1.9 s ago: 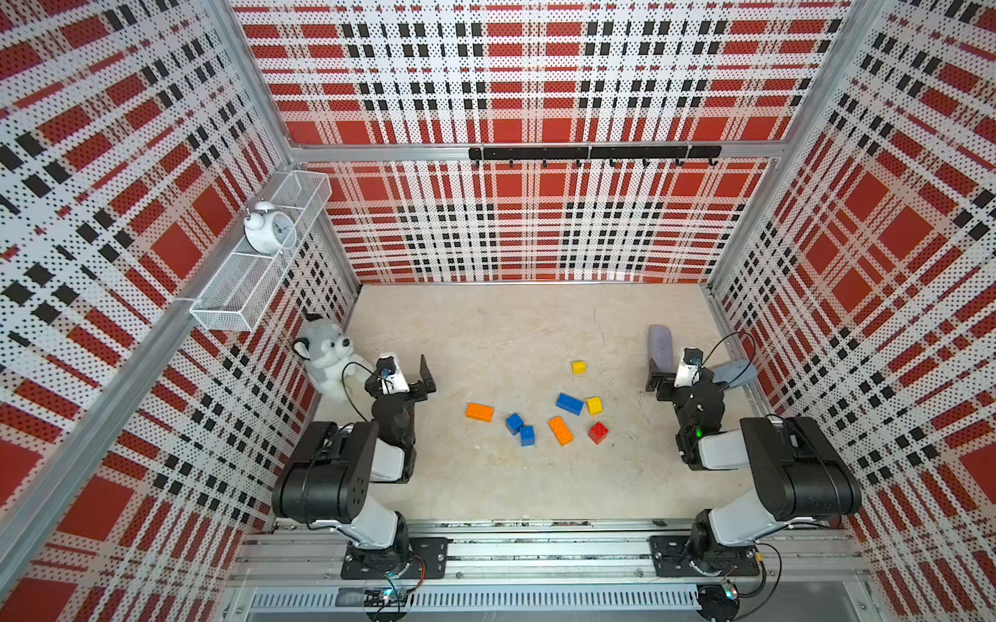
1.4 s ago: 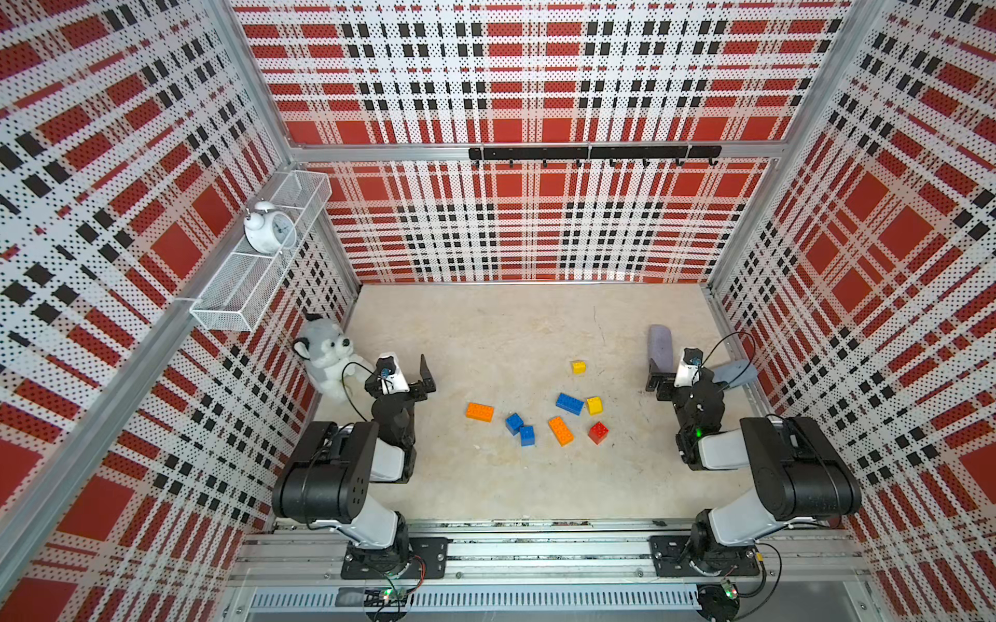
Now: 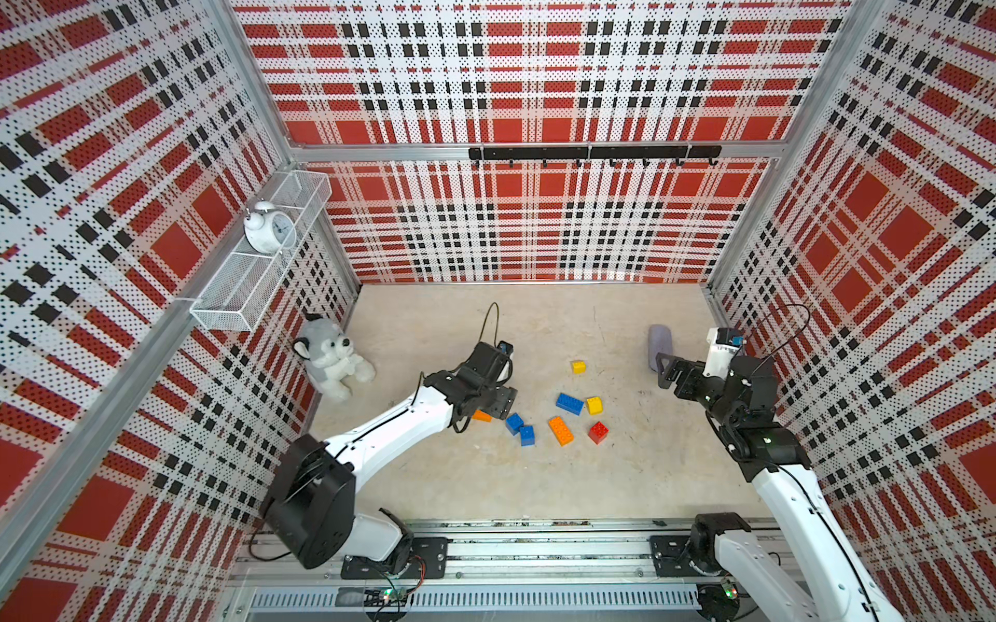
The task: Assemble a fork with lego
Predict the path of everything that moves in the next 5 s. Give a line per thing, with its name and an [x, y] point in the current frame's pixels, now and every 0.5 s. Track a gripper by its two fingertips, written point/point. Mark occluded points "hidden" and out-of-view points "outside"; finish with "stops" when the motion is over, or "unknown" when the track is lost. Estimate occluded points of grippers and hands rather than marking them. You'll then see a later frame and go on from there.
small blue lego brick: [514, 423] hidden hidden hidden hidden hidden [535, 398] hidden hidden hidden [535, 398]
robot's left gripper: [481, 385]/[509, 399] [492, 410]/[512, 431] [505, 415]/[519, 431] [522, 399]/[531, 410] [531, 393]/[540, 404] [514, 367]/[535, 388] [411, 366]/[453, 367] [387, 364]/[430, 359] [401, 364]/[442, 363] [444, 374]/[478, 400] [467, 391]/[496, 425]
robot's right gripper: [657, 356]/[695, 364] [656, 359]/[694, 367] [657, 359]/[695, 367] [657, 360]/[695, 367] [657, 362]/[696, 370] [641, 369]/[679, 376] [535, 421]/[570, 417] [512, 432]/[540, 430] [519, 434]/[533, 433] [537, 390]/[550, 386] [534, 389]/[546, 383]

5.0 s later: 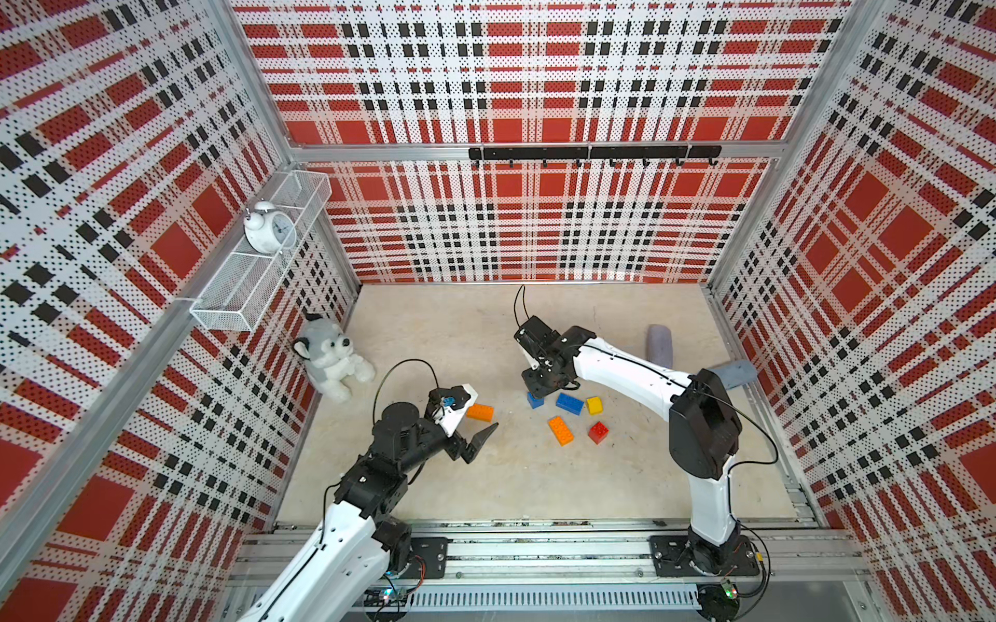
small blue lego brick: [535, 398] [535, 398] [535, 398] [535, 398] [535, 398] [543, 377] [552, 369] stops
robot's left gripper: [467, 391]/[496, 425] [467, 394]/[496, 428] [468, 395]/[497, 429] [469, 396]/[498, 429] [470, 395]/[498, 429] [468, 394]/[498, 427] [467, 394]/[497, 427] [467, 394]/[497, 427] [466, 395]/[497, 425] [457, 374]/[493, 394] [463, 373]/[499, 388]
robot's right gripper: [534, 389]/[546, 383] [532, 393]/[543, 386] [531, 391]/[543, 385] [531, 393]/[543, 387] [533, 398]/[545, 392] [538, 373]/[551, 368] [546, 359]/[558, 355] [545, 363]/[557, 359] [539, 357]/[562, 349] [560, 402]/[585, 388] [587, 401]/[607, 392]

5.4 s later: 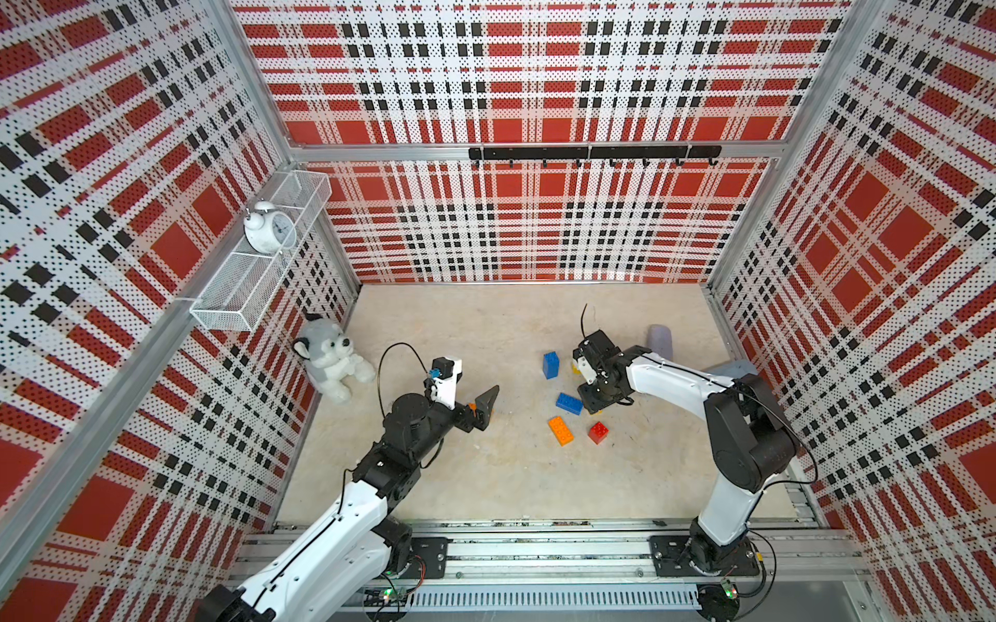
robot's right gripper: [585, 405]/[601, 398] [586, 410]/[601, 403] [587, 401]/[596, 393] [575, 396]/[581, 385] [575, 404]/[580, 393] [574, 408]/[579, 397] [575, 408]/[579, 397] [572, 405]/[577, 394] [574, 407]/[583, 391] [561, 403]/[571, 385] [561, 407]/[569, 393]

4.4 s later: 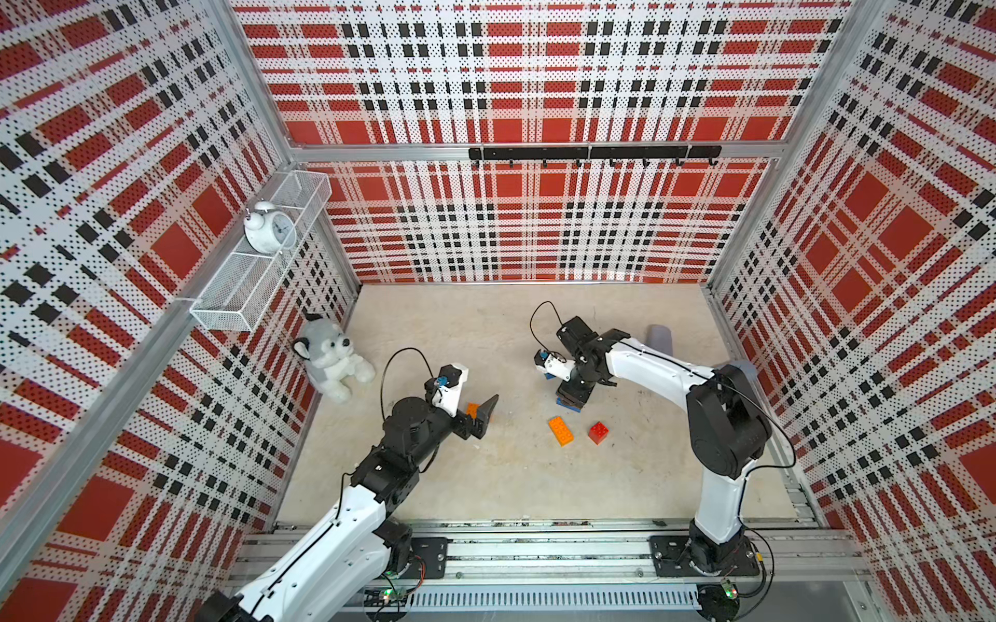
yellow lego brick: hidden hidden [579, 403] [579, 403] hidden hidden [586, 448] [578, 443] stops
long blue lego brick: [570, 403] hidden hidden hidden hidden hidden [579, 448] [570, 444] stops
robot's left gripper: [461, 376]/[497, 397] [461, 376]/[497, 397] [460, 377]/[496, 397] [461, 377]/[496, 398] [461, 377]/[497, 398] [465, 379]/[500, 401] [487, 393]/[516, 427] [486, 396]/[513, 432] stops
robot's right gripper: [564, 403]/[574, 385] [562, 408]/[570, 393] [561, 407]/[568, 395] [559, 408]/[566, 396] [559, 405]/[564, 395] [569, 420]/[579, 411] [569, 443]/[580, 435] [562, 440]/[573, 433] stops

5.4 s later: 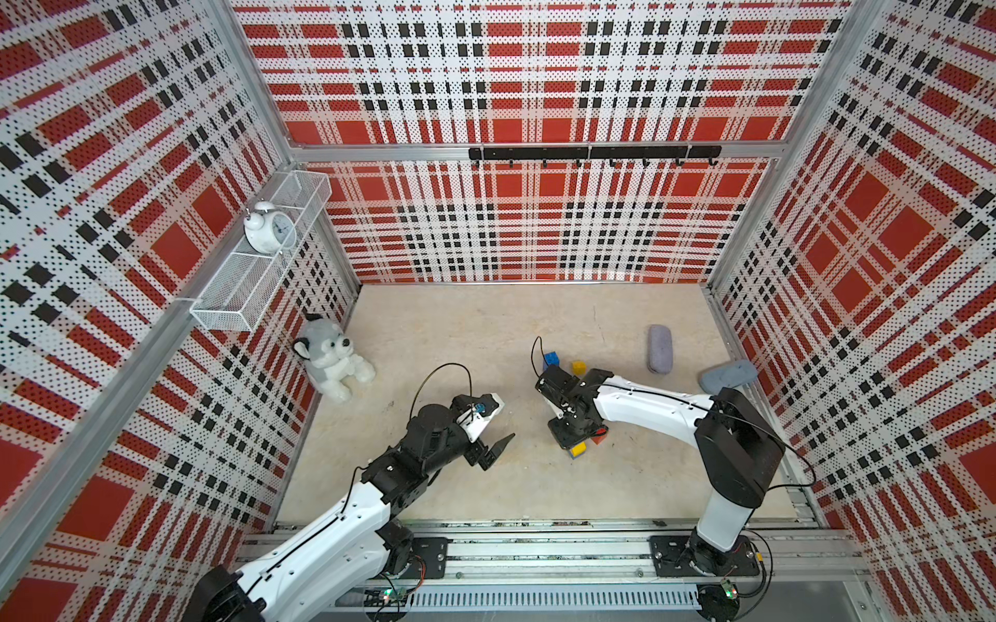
yellow lego brick: [577, 448] [582, 448] [582, 446] [582, 446] [595, 443] [585, 406] [577, 406] stops
long blue lego brick: hidden [574, 449] [574, 448] [576, 448] [588, 446] [579, 407] [570, 407] stops
robot's right gripper: [564, 445]/[575, 438] [568, 445]/[580, 438] [567, 445]/[578, 437] [569, 444]/[579, 436] [579, 442]/[589, 434] [570, 404]/[580, 395] [563, 405]/[571, 396] [562, 411]/[574, 399] [567, 406]/[580, 393] stops

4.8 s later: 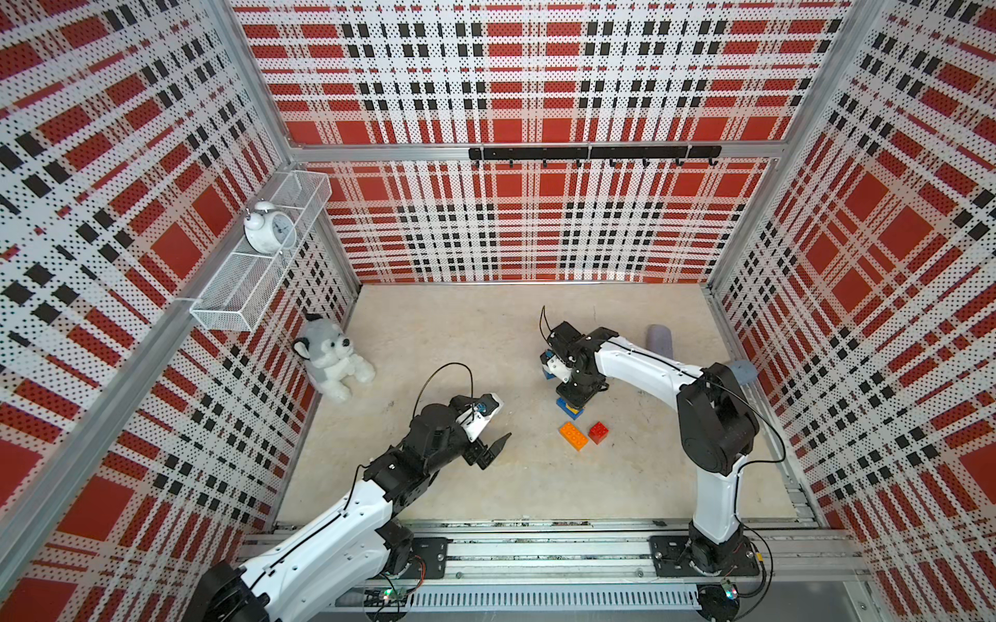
robot's left gripper: [481, 401]/[508, 434] [481, 401]/[508, 435] [481, 402]/[508, 435] [480, 401]/[508, 435] [479, 400]/[507, 433] [465, 386]/[500, 409] [436, 371]/[470, 366] [430, 370]/[463, 364] stops
robot's right gripper: [571, 406]/[581, 396] [570, 407]/[580, 398] [571, 410]/[581, 401] [569, 410]/[579, 401] [571, 415]/[583, 403] [565, 416]/[583, 399] [567, 450]/[582, 433] [563, 445]/[575, 431] [561, 437]/[575, 422] [564, 435]/[579, 422] [564, 436]/[571, 429]

